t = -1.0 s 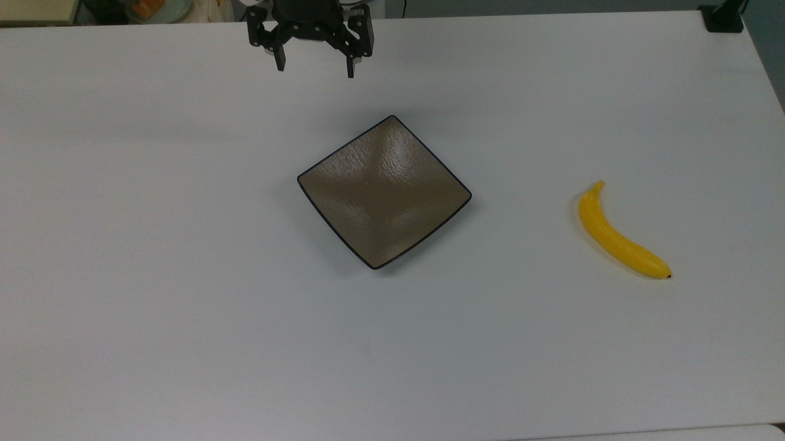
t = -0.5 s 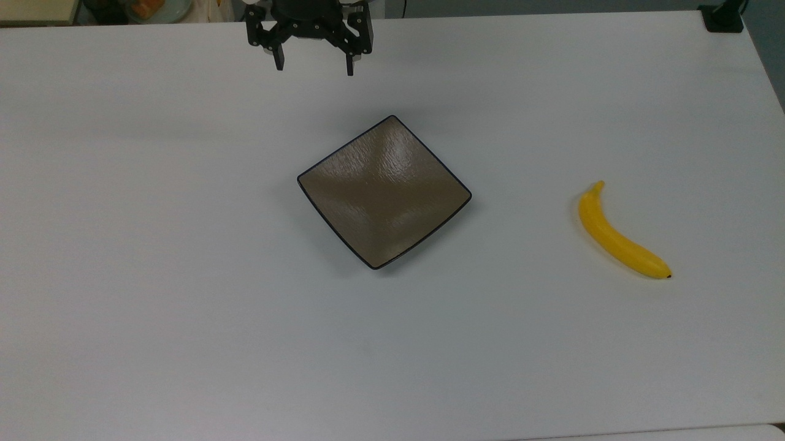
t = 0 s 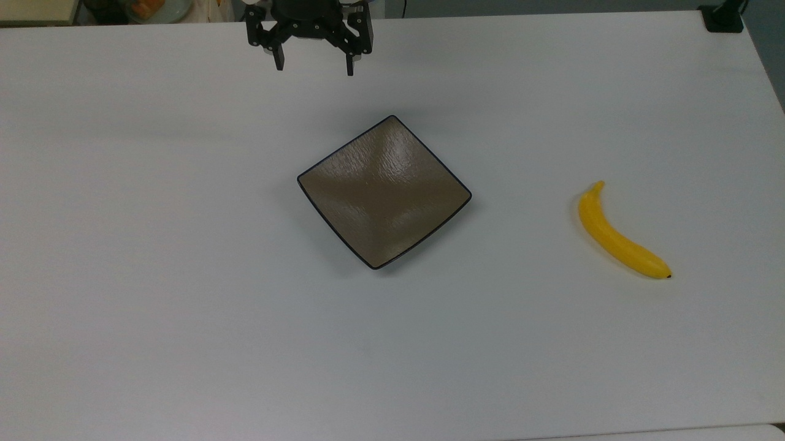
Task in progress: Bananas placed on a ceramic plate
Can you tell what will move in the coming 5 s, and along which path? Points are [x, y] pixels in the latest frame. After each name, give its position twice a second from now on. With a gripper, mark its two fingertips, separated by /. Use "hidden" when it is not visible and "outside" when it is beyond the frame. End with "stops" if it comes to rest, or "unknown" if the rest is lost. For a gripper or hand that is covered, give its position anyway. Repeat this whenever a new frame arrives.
yellow banana: [617, 239] [617, 239] [617, 239] [617, 239] [617, 239] [617, 239] [617, 239] [617, 239] [620, 252] [599, 252] [529, 203]
gripper: [283, 64]/[348, 69] [283, 64]/[348, 69] [290, 76]/[355, 80] [371, 133]/[434, 128] [450, 164]/[511, 152] [539, 193]/[600, 181] [566, 224]/[621, 215] [585, 232]/[620, 226] [591, 238]/[609, 235] [569, 237]/[588, 235] [504, 183]/[524, 179]

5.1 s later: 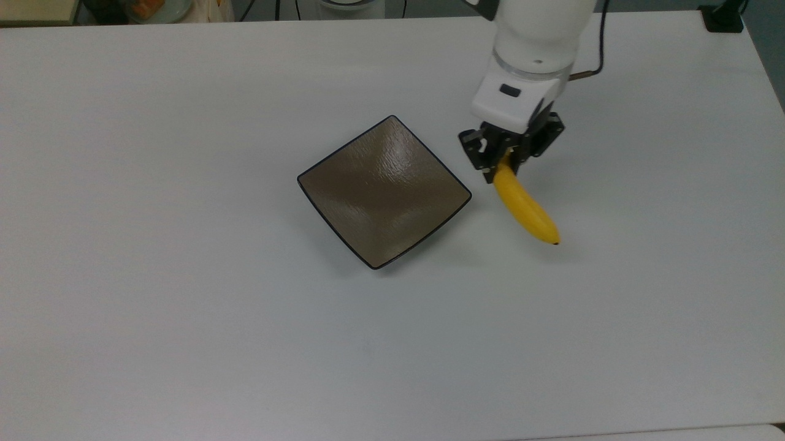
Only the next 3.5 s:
yellow banana: [520, 196] [440, 200] [393, 201] [389, 195] [397, 192] stops
gripper: [492, 180]/[512, 176] [413, 181]/[432, 177] [372, 174]/[417, 166] [347, 160]/[407, 154] [316, 122]/[380, 118] [306, 90]/[373, 85] [291, 65]/[356, 56] [283, 64]/[348, 56]

